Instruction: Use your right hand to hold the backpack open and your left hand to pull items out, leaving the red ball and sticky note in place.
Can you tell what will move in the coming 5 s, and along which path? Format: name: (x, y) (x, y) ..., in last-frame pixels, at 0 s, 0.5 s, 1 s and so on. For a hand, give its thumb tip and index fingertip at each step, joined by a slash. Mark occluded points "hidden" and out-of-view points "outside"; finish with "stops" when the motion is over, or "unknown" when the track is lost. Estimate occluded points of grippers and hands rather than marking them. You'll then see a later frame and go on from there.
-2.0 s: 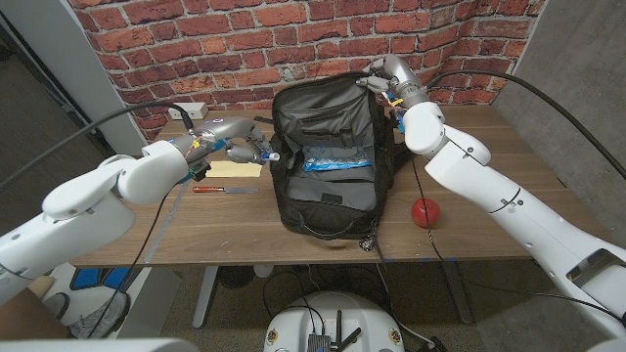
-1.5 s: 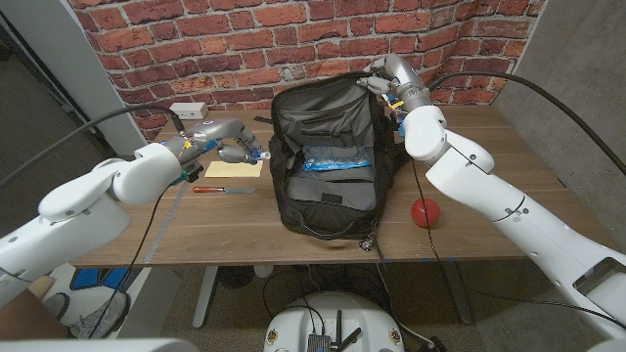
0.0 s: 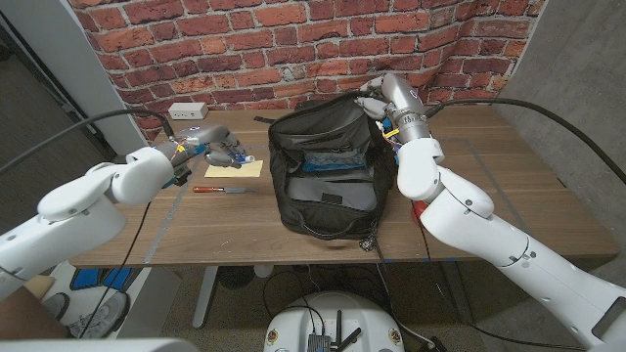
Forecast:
blue and white marker: (235, 159) (233, 168) (232, 176) (230, 186) (227, 193) (225, 200) stops
left robot hand: (240, 165)/(245, 155) (238, 174)/(243, 165) (238, 182)/(242, 174) (234, 190)/(240, 184) (230, 197)/(237, 191) (226, 204)/(235, 198) stops
right robot hand: (355, 100)/(360, 89) (357, 106)/(362, 96) (360, 112)/(363, 102) (361, 118)/(361, 109) (360, 124)/(359, 116) (359, 129)/(356, 122) (359, 133)/(355, 126) stops

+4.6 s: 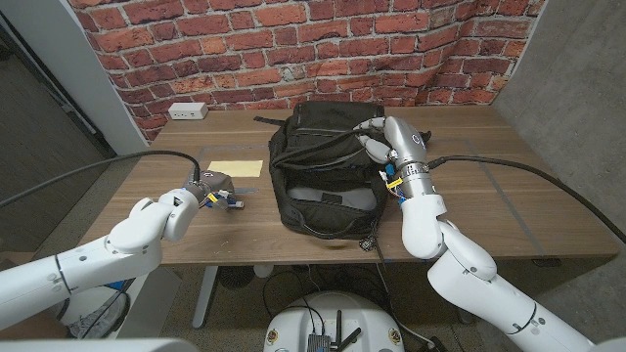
left robot hand: (226, 206)/(234, 200) (227, 205)/(234, 198) (230, 203)/(237, 193) (236, 202)/(240, 185) (239, 195)/(242, 177) (240, 185)/(244, 169) (238, 175)/(245, 162) (248, 173)/(246, 155) (249, 164)/(244, 148) (250, 155)/(243, 140) (250, 146)/(242, 133)
right robot hand: (357, 136)/(353, 128) (356, 135)/(352, 128) (356, 135)/(352, 128) (356, 136)/(352, 128) (356, 138)/(352, 130) (357, 140)/(352, 133) (357, 147)/(353, 140) (359, 154)/(355, 148) (360, 161)/(356, 155) (361, 168)/(357, 162) (362, 175)/(358, 169)

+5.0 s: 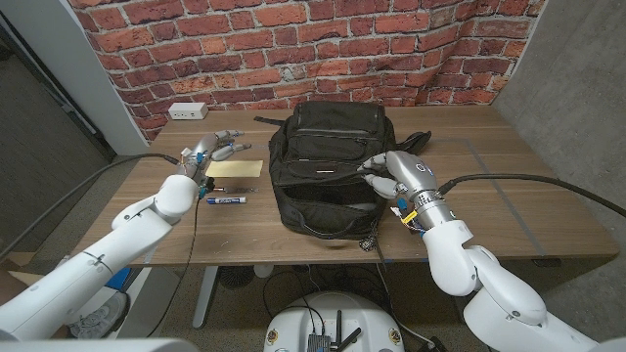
left robot hand: (250, 146)/(242, 133) (248, 143)/(241, 131) (248, 142)/(241, 130) (251, 141)/(243, 129) (252, 138)/(244, 127) (252, 135)/(243, 125) (252, 132)/(243, 122) (250, 129)/(241, 120) stops
right robot hand: (362, 175)/(358, 169) (363, 182)/(358, 175) (364, 189)/(359, 175) (364, 195)/(360, 174) (366, 200)/(363, 173) (369, 196)/(370, 168) (374, 186)/(377, 158) (378, 175)/(384, 149) (382, 164)/(389, 139) (384, 153)/(394, 129) (390, 142)/(401, 121)

